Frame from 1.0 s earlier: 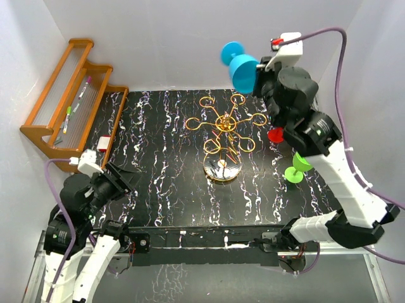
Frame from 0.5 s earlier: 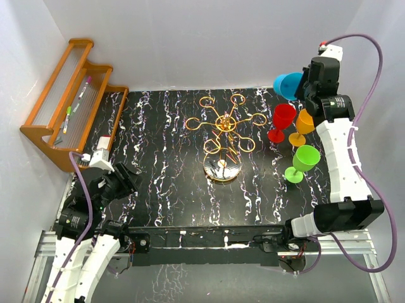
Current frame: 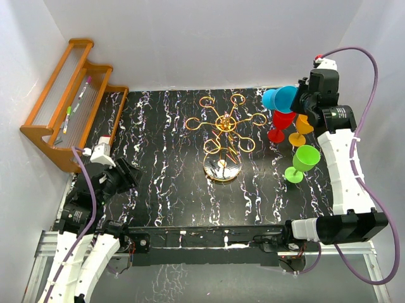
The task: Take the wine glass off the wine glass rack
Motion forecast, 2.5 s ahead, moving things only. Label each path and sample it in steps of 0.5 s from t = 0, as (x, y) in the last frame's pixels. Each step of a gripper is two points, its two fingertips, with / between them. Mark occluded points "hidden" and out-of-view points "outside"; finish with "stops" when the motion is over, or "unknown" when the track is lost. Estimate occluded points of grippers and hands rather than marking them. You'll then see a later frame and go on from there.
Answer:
blue plastic wine glass: (281, 100) (279, 112) (276, 126) (273, 146) (273, 148) (273, 150)
robot's left gripper: (132, 175)/(142, 171) (133, 175)/(142, 172) (135, 174)/(144, 171) (140, 173)/(150, 170) stops
robot's right gripper: (294, 102)/(296, 102) (291, 116)/(293, 116) (289, 129)/(290, 129) (285, 149)/(287, 149) (285, 149)/(288, 150) (283, 142)/(294, 145)

